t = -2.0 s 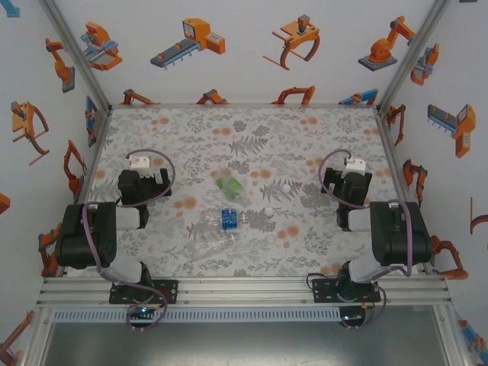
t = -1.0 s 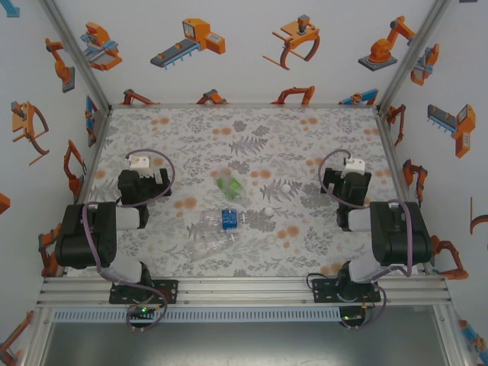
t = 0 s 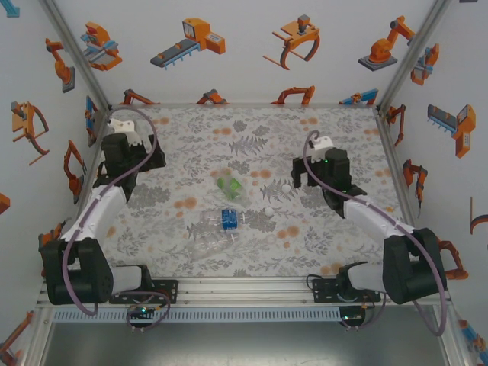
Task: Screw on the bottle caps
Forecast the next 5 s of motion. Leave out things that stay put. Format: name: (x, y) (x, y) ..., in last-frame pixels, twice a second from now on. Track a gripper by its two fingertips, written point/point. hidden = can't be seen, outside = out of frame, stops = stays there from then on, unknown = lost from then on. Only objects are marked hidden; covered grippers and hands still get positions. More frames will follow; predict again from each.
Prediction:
clear bottle with green label: (232, 189) (232, 189) (232, 189) (232, 189) (232, 189) hidden (246, 177) (244, 183) (240, 184) (237, 179) (234, 173)
robot's left gripper: (135, 147)/(161, 143) (141, 147)/(167, 147) (142, 151)/(168, 151) (143, 150)/(169, 151) (144, 150)/(169, 151) (161, 149)/(184, 155) (204, 146)/(217, 163) (233, 166)/(238, 189) (242, 180)/(244, 199) (240, 189)/(242, 201) (237, 186)/(239, 197)
robot's right gripper: (293, 162)/(317, 156) (244, 179)/(262, 163) (225, 191)/(241, 176) (226, 191)/(240, 179) (229, 189)/(238, 181) (237, 183)/(244, 170) (246, 187)/(245, 171) (239, 198)/(234, 184) (231, 203)/(224, 190) (230, 203)/(223, 190) (239, 195)/(233, 170)

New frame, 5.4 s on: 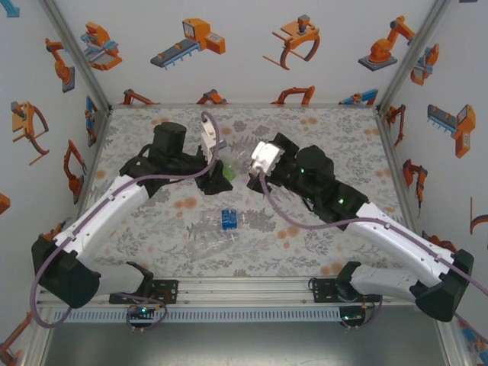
clear bottle with green label: (231, 169) (235, 154) (238, 140) (246, 132) (248, 135) (249, 138) (249, 141) (248, 144) (249, 187) (299, 268) (297, 268)
clear bottle with blue label: (223, 220) (223, 220) (223, 220) (223, 220) (223, 220) (223, 220) (223, 220) (223, 220) (223, 220) (164, 194) (158, 198)
robot's left gripper: (231, 164)/(237, 176) (234, 140)/(241, 151) (243, 133)/(245, 147) (255, 130)/(256, 144) (259, 128)/(259, 146) (258, 134)/(258, 152) (259, 135)/(259, 153) (256, 137)/(256, 161) (248, 137)/(251, 158) (247, 139)/(252, 153) (236, 142)/(245, 152)
robot's right gripper: (245, 168)/(262, 140) (252, 132)/(270, 123) (247, 122)/(255, 112) (244, 122)/(245, 110) (247, 117)/(249, 108) (246, 121)/(248, 112) (246, 124)/(249, 113) (245, 126)/(248, 115) (256, 119)/(256, 118) (251, 122)/(252, 122) (263, 140)/(267, 139)

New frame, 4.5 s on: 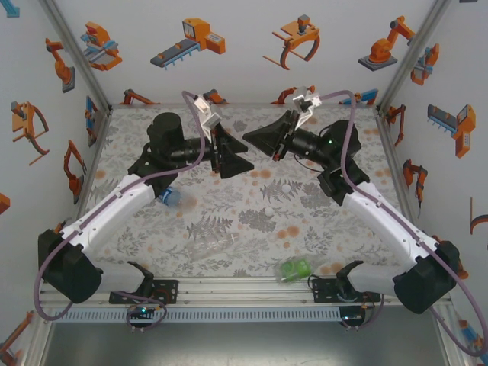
clear bottle with green label: (299, 268) (297, 268) (296, 267) (295, 267) (295, 267) hidden hidden hidden hidden (267, 175) (256, 171)
clear bottle with blue label: (164, 194) (158, 198) (153, 202) (150, 208) (145, 220) (140, 229) (136, 239) (134, 243) (135, 240) (135, 242) (133, 246)
robot's left gripper: (247, 139)/(252, 153) (236, 142)/(245, 153) (231, 154)/(241, 166) (201, 152)/(213, 164) (197, 157)/(210, 170) (197, 156)/(210, 170) (207, 161)/(217, 175) (245, 171)/(251, 182) (260, 178)/(266, 189) (262, 180)/(267, 187) (243, 169)/(250, 175)
robot's right gripper: (251, 123)/(252, 122) (263, 141)/(268, 139) (272, 194)/(285, 185) (286, 265)/(282, 240) (289, 277)/(283, 252) (286, 271)/(282, 255) (282, 252)/(279, 237) (267, 214)/(262, 199) (258, 195)/(253, 183) (257, 192)/(250, 180) (254, 186)/(257, 157)

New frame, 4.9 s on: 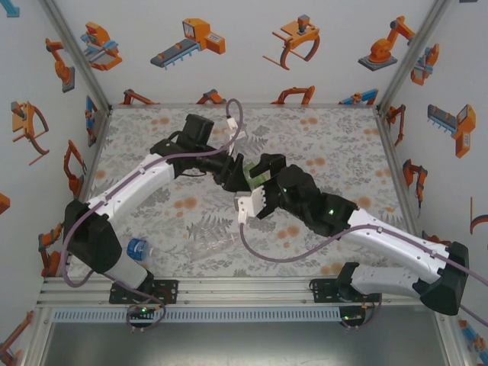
clear bottle with green label: (259, 172) (242, 167) (239, 165) (236, 165) (235, 166) (239, 171) (233, 166) (233, 162) (226, 159) (214, 164) (206, 165)
clear bottle with blue label: (133, 248) (136, 237) (139, 232) (137, 238) (134, 244) (136, 238) (137, 235) (135, 241) (134, 242) (136, 237) (136, 238)
robot's left gripper: (250, 172)/(255, 178) (235, 166)/(242, 174) (232, 163)/(239, 172) (229, 165)/(236, 175) (225, 162)/(237, 179) (228, 160)/(230, 182) (238, 160)/(238, 181) (242, 164)/(241, 179) (231, 162)/(233, 176) (217, 166)/(222, 179) (207, 163)/(215, 176)
robot's right gripper: (255, 191)/(252, 164) (253, 165)/(272, 156) (245, 147)/(261, 156) (242, 144)/(252, 152) (239, 142)/(250, 145) (245, 152)/(252, 140) (235, 154)/(239, 141) (237, 152)/(240, 137) (240, 153)/(248, 136) (261, 162)/(277, 158) (272, 201)/(286, 200)

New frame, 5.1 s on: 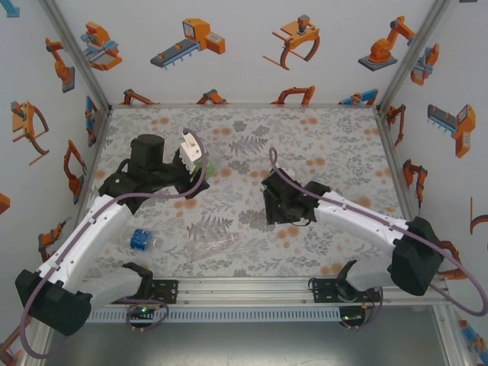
robot's right gripper: (269, 208)/(282, 207) (265, 223)/(276, 222) (266, 227)/(277, 226) (261, 221)/(270, 220) (253, 205)/(262, 204) (279, 201)/(288, 201) (264, 195)/(272, 194) (255, 199)/(267, 198) stops

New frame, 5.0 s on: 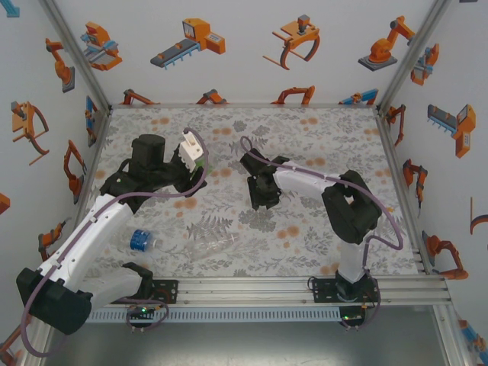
clear bottle with green label: (204, 164) (204, 163) (204, 162) (204, 162) (204, 162) (204, 162) (204, 162) (204, 162) (204, 163) (212, 175) (222, 194)
robot's left gripper: (203, 161)/(212, 174) (203, 161)/(212, 174) (204, 161)/(212, 174) (204, 161)/(213, 174) (204, 161)/(213, 174) (204, 161)/(213, 174) (204, 162)/(213, 174) (204, 161)/(213, 174) (205, 162)/(213, 175) (213, 170)/(218, 185) (222, 193)/(222, 210)
robot's right gripper: (255, 198)/(265, 197) (254, 199)/(260, 198) (252, 197)/(258, 199) (262, 190)/(272, 193) (249, 193)/(262, 192) (250, 198)/(260, 197) (250, 199)/(260, 199) (250, 200)/(260, 199) (250, 199)/(259, 198) (254, 180)/(261, 177) (255, 187)/(259, 177)

